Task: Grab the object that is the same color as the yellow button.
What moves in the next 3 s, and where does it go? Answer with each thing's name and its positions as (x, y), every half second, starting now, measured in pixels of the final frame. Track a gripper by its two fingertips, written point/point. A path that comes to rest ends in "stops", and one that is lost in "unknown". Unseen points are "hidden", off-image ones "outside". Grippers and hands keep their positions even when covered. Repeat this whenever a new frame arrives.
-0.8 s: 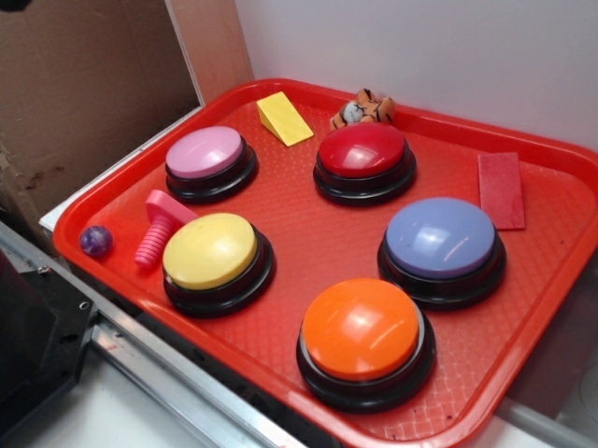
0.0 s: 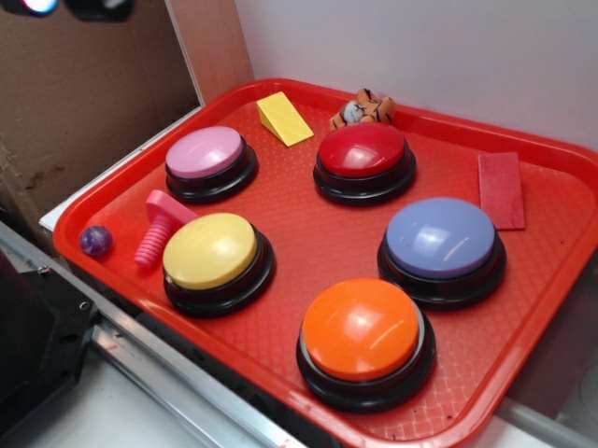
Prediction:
robot's right gripper: (63, 14)/(125, 17) (185, 55)/(254, 41) (237, 89)/(301, 70) (263, 109)/(323, 92) (273, 120)/(331, 107) (282, 124)/(327, 114) (276, 123)/(320, 117)

